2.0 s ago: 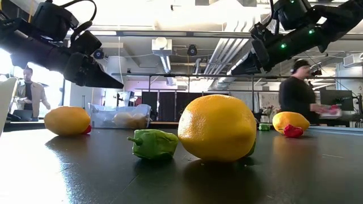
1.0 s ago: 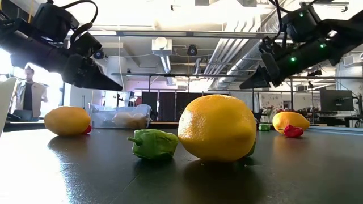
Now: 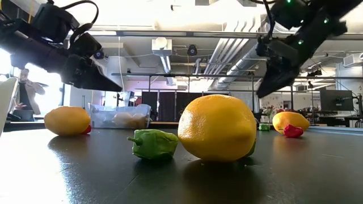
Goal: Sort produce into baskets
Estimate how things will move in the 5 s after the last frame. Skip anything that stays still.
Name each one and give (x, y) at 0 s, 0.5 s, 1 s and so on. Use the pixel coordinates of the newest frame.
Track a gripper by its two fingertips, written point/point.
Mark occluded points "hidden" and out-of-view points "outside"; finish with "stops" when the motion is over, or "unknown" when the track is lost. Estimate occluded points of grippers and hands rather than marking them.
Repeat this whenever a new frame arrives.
yellow lemon: (290, 123) (290, 123) (291, 123) (274, 114) (241, 95) (219, 75) (199, 54) (181, 35) (169, 18) (158, 1) (154, 2)
left gripper: (121, 90)/(121, 89) (121, 91)/(120, 90) (121, 90)/(121, 89) (122, 89)/(121, 87) (121, 87)/(120, 86) (131, 67)/(130, 67) (141, 47)/(140, 48) (149, 29)/(149, 33) (155, 18)/(156, 26) (161, 8)/(163, 19) (160, 6)/(163, 17)
right gripper: (258, 96)/(260, 97) (280, 110)/(284, 109) (284, 123)/(289, 118) (267, 114)/(273, 110) (236, 91)/(242, 90) (216, 69)/(222, 72) (196, 47)/(201, 55) (180, 28)/(184, 38) (172, 15)/(174, 22) (163, 1)/(163, 7) (157, 0)/(159, 7)

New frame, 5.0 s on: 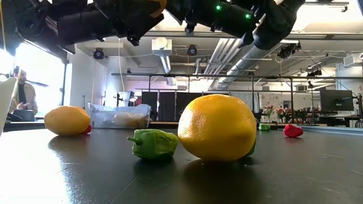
yellow lemon: (154, 2) (152, 5) (152, 15) (152, 27) (151, 36) (150, 43) (138, 88) (131, 121) stops
left gripper: (160, 6)/(163, 17) (162, 14)/(164, 21) (168, 25)/(165, 31) (173, 36)/(165, 41) (176, 46)/(165, 49) (173, 52)/(165, 54) (164, 67)/(157, 67) (149, 87)/(146, 86) (132, 107)/(134, 105) (135, 109)/(136, 107) (132, 105)/(132, 103)
right gripper: (157, 0)/(159, 7) (153, 0)/(158, 11) (152, 10)/(158, 23) (151, 21)/(158, 36) (151, 31)/(158, 47) (152, 41)/(159, 53) (156, 62)/(164, 71) (159, 79)/(168, 85) (160, 85)/(169, 90) stops

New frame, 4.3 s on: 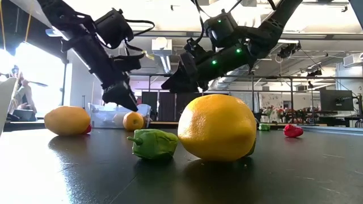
yellow lemon: (133, 121) (133, 121) (133, 121) (133, 121) (127, 121) (112, 121) stops
left gripper: (136, 111)/(137, 108) (133, 106)/(133, 104) (129, 102)/(130, 101) (126, 98)/(127, 97) (118, 106)/(120, 104) (114, 112)/(116, 109) (115, 109)/(117, 106) (116, 106)/(119, 102) (114, 104)/(118, 103) (111, 98)/(115, 97) (108, 100)/(113, 100)
right gripper: (161, 87)/(170, 91) (160, 84)/(169, 90) (158, 82)/(168, 88) (157, 80)/(167, 86) (142, 102)/(154, 104) (134, 122)/(143, 120) (131, 120)/(140, 119) (127, 119)/(136, 118) (130, 119)/(137, 118) (151, 109)/(156, 109) (173, 93)/(176, 95)

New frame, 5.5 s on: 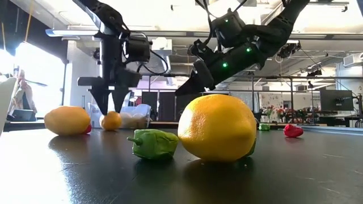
yellow lemon: (111, 121) (112, 121) (110, 121) (109, 121) (111, 108) (114, 93) (114, 99) (112, 110) (110, 115) (107, 118) (105, 119)
left gripper: (105, 116)/(118, 113) (107, 118)/(119, 114) (109, 114)/(116, 112) (107, 120)/(118, 116) (111, 107)/(119, 103) (115, 92)/(120, 88) (119, 93)/(120, 89) (122, 98)/(119, 93) (125, 89)/(123, 85) (129, 71)/(129, 68) (131, 63)/(132, 62)
right gripper: (175, 93)/(177, 95) (175, 93)/(177, 95) (175, 94)/(177, 96) (175, 94)/(177, 96) (175, 94)/(177, 96) (175, 95)/(177, 96) (175, 95)/(178, 96) (175, 95)/(178, 96) (175, 94)/(178, 96) (176, 94)/(178, 96) (193, 95)/(195, 96)

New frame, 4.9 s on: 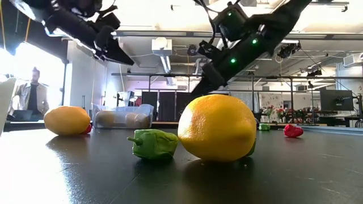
small green pepper: (264, 127) (264, 127) (264, 127) (264, 127) (264, 127) (264, 127) (260, 127) (233, 105) (201, 76) (168, 48) (167, 46)
left gripper: (133, 65)/(134, 63) (123, 59)/(123, 58) (119, 57)/(118, 56) (118, 58)/(117, 56) (117, 60)/(116, 58) (114, 64)/(113, 65) (113, 68)/(110, 69) (119, 61)/(117, 62) (127, 51)/(125, 53) (135, 41)/(133, 44) (159, 37)/(153, 39)
right gripper: (191, 94)/(193, 96) (201, 97)/(204, 98) (231, 112)/(238, 111) (254, 124)/(263, 121) (257, 127)/(266, 123) (258, 128)/(265, 124) (257, 129)/(262, 125) (229, 104)/(235, 104) (196, 74)/(201, 76) (162, 44)/(167, 48) (162, 41)/(167, 46)

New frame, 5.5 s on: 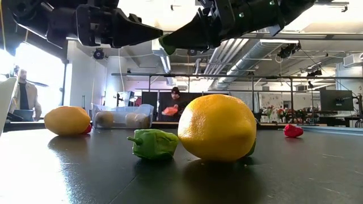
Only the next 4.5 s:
small green pepper: (167, 45) (164, 41) (83, 41) (2, 42) hidden hidden hidden hidden hidden hidden
left gripper: (163, 32)/(156, 35) (159, 26)/(157, 29) (79, 35)/(81, 35) (0, 44)/(5, 41) outside outside outside (48, 71)/(53, 70) (64, 89)/(80, 91) (57, 117)/(79, 114)
right gripper: (162, 40)/(167, 45) (165, 39)/(169, 46) (166, 45)/(170, 51) (167, 51)/(170, 57) (168, 53)/(171, 58) (169, 55)/(172, 60) (170, 57)/(173, 63) (170, 58)/(173, 64) (172, 63)/(175, 69) (172, 65)/(176, 71)

